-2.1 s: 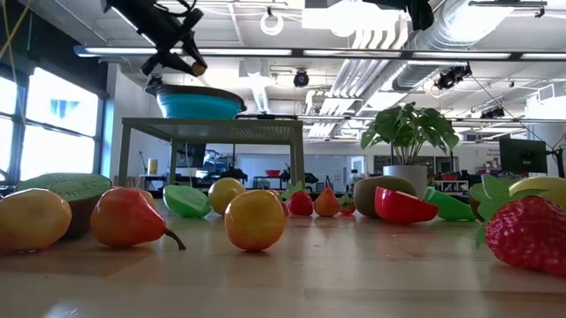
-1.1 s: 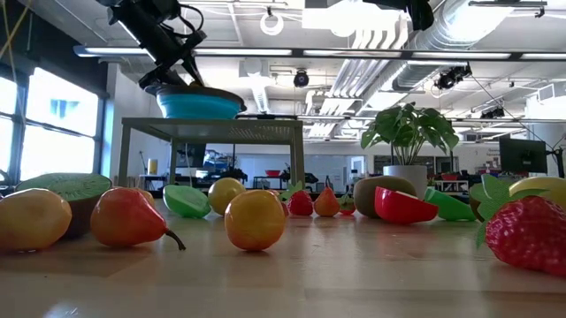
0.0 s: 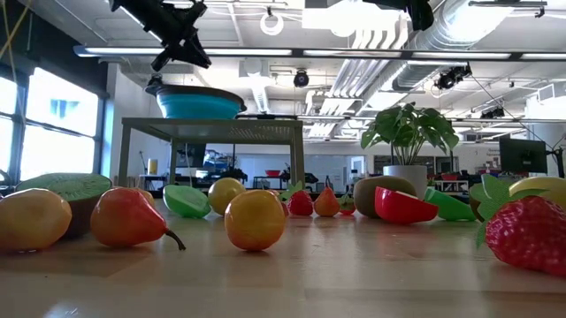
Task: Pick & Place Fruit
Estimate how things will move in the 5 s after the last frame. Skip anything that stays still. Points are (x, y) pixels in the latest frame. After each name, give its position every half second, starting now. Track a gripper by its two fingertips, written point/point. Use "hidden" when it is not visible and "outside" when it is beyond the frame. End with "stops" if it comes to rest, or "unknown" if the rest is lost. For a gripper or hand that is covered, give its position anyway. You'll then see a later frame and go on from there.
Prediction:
robot's left gripper: (209, 66)/(211, 64) (227, 35)/(227, 35) (239, 17)/(239, 17) outside outside outside outside outside outside outside outside
robot's right gripper: outside outside outside outside outside outside (369, 44)/(369, 44) (393, 89)/(393, 89) (406, 117)/(406, 117) (400, 140)/(416, 148) (383, 180)/(428, 187)

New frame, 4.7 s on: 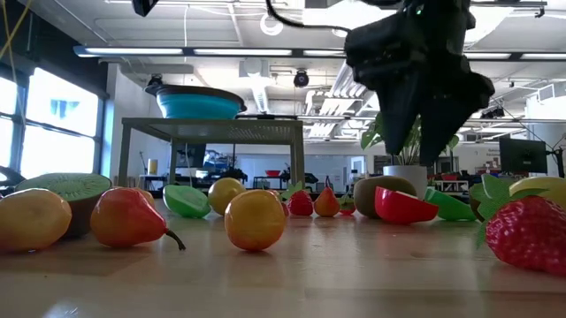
red fruit half: (404, 206) (404, 207) (403, 207) (402, 206) (404, 207) (400, 208) (399, 207) (395, 207) (393, 207) (393, 207) (375, 178)
robot's right gripper: (390, 154)/(423, 164) (374, 194)/(419, 198) (370, 218)/(414, 216) (376, 219)/(412, 217) (378, 220)/(416, 220) (380, 221)/(410, 219) (380, 221)/(389, 216) (405, 224)/(388, 219) (414, 225)/(374, 216) (414, 225)/(375, 217) (401, 223)/(371, 216)

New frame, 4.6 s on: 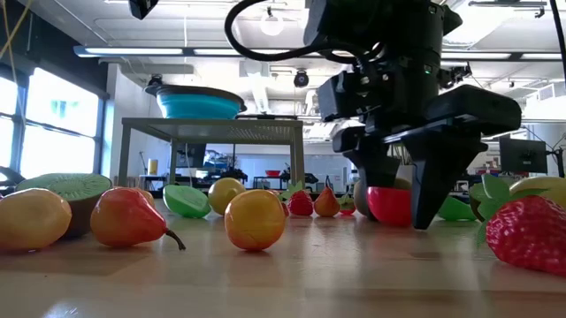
red fruit half: (394, 207) (371, 171) (348, 135) (321, 91) (286, 4) (283, 1) hidden hidden hidden hidden hidden
robot's left gripper: outside outside outside outside outside outside (231, 6)/outside outside (281, 9)/outside outside outside
robot's right gripper: (411, 225)/(373, 216) (402, 223)/(370, 216) (375, 194)/(351, 193) (305, 87)/(305, 100) outside/(278, 9) outside outside outside stops

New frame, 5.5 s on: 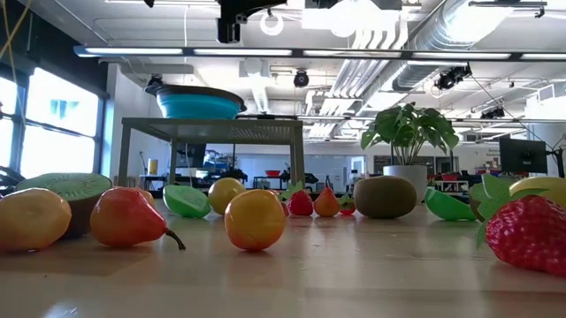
red fruit half: hidden hidden hidden hidden hidden (249, 21) (234, 37) (214, 57) (198, 72) hidden hidden
robot's left gripper: outside outside outside outside (276, 8)/outside (259, 31)/(259, 2) (241, 55)/(245, 30) (210, 64)/(225, 49) (193, 84)/(212, 76) (197, 104)/(217, 98) (198, 105)/(218, 99)

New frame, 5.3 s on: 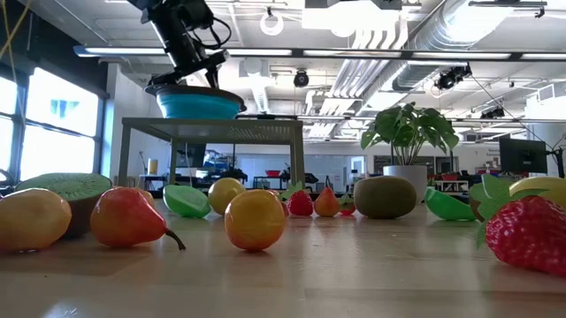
robot's left gripper: (198, 106)/(218, 99) (195, 107)/(222, 98) (204, 96)/(227, 84) (206, 39)/(221, 23) outside outside outside outside outside outside outside
robot's right gripper: outside outside outside outside outside outside outside outside (355, 6)/(358, 40) (370, 69)/(371, 86) (370, 81)/(370, 93)

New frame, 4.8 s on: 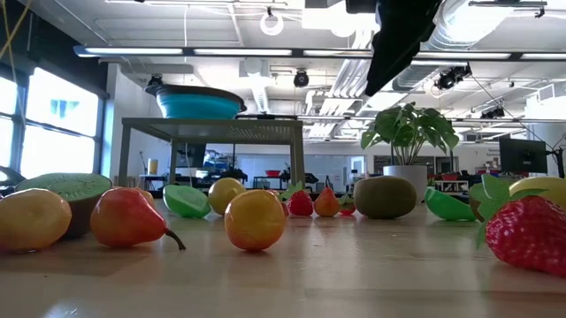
whole brown kiwi: (385, 197) (385, 197) (385, 197) (385, 197) (385, 197) (385, 197) (384, 197) (383, 197) (378, 178) (372, 150) hidden
robot's right gripper: (370, 81)/(370, 93) (370, 81)/(370, 93) (372, 80)/(371, 94) (395, 113)/(386, 126) (388, 138)/(381, 149) (375, 155)/(372, 164) (381, 208)/(378, 208) (378, 212)/(376, 211) (381, 209)/(377, 211) (339, 89)/(338, 110) outside

